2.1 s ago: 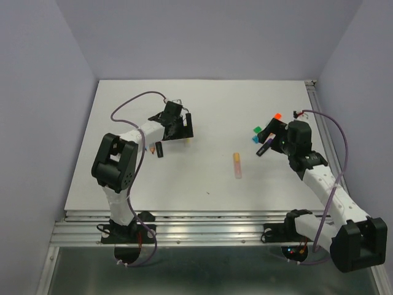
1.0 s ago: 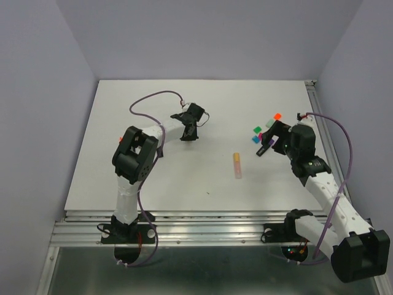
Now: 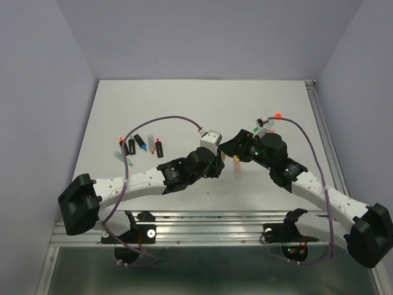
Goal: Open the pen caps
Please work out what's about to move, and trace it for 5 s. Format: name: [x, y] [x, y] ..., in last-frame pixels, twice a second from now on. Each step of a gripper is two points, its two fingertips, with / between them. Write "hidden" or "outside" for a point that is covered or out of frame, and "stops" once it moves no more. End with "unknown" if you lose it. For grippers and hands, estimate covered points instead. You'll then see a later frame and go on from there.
pale yellow highlighter: [222, 160] [220, 162] [217, 160] [218, 182] [206, 167] hidden hidden [183, 165] [183, 165] [183, 165] hidden
pale orange highlighter: [238, 168] [238, 168] [238, 168] [238, 168] [238, 168] [238, 168] [238, 168] [238, 168] [237, 167] [232, 161] [225, 155]
light orange cap: [236, 157] hidden hidden [236, 157] [236, 157] [236, 157] [236, 157] [236, 157] [236, 157] hidden [224, 144]
robot's left gripper: [219, 162]/[223, 164] [217, 164]/[222, 166] [217, 163]/[221, 164] [216, 193]/[221, 195] [196, 166]/[201, 166] [180, 166]/[185, 165] [174, 162]/[193, 159] [167, 163]/[187, 159] [168, 163]/[186, 159] [179, 165]/[196, 164] [203, 159]/[219, 160]
robot's right gripper: [218, 146]/[228, 149] [216, 148]/[220, 149] [218, 143]/[221, 144] [248, 107]/[251, 109] [250, 120]/[253, 122] [249, 137]/[253, 139] [240, 130]/[257, 136] [226, 150]/[244, 152] [233, 157]/[244, 157] [232, 154]/[237, 155] [217, 140]/[221, 141]

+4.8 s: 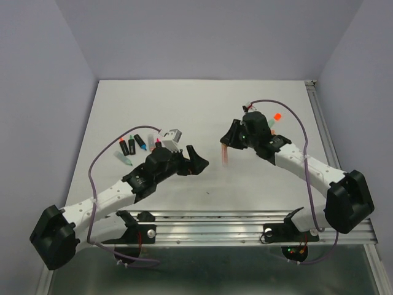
pale orange highlighter: [225, 155] hidden [220, 152] [219, 171] hidden [206, 168] stops
light orange cap: [224, 144] hidden [222, 142] hidden hidden hidden [255, 141] stops
robot's left gripper: [193, 161]/[208, 162] [216, 154]/[232, 156] [223, 155]/[226, 155] [228, 186]/[231, 187] [213, 176]/[216, 176] [201, 165]/[208, 165] [192, 164]/[210, 162] [175, 161]/[193, 156] [169, 173]/[185, 167] stops
robot's right gripper: [221, 140]/[225, 141] [216, 141]/[219, 142] [220, 136]/[223, 138] [245, 114]/[249, 116] [248, 112]/[252, 113] [249, 133]/[254, 134] [245, 129]/[263, 134] [263, 128]/[281, 138] [267, 142]/[280, 149] [267, 140]/[277, 147] [270, 140]/[275, 144]

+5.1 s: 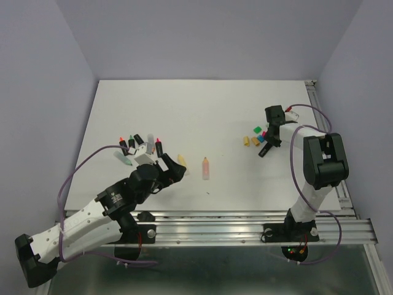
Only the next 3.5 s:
black highlighter with purple tip: [265, 149] [243, 156] [226, 158] [217, 157] hidden hidden [206, 182] [185, 167]
robot's left gripper: [168, 174]/[185, 168] [187, 169]/[203, 168] [208, 162]/[224, 164] [211, 164]/[227, 165] [214, 161]/[223, 162] [214, 162]/[217, 162] [213, 186]/[215, 186] [180, 169]/[183, 168]
robot's right gripper: [271, 141]/[275, 143] [261, 139]/[266, 141] [222, 148]/[227, 149] [213, 144]/[218, 145] [209, 147]/[214, 148] [209, 144]/[214, 146] [222, 114]/[226, 116] [250, 139]/[255, 141]

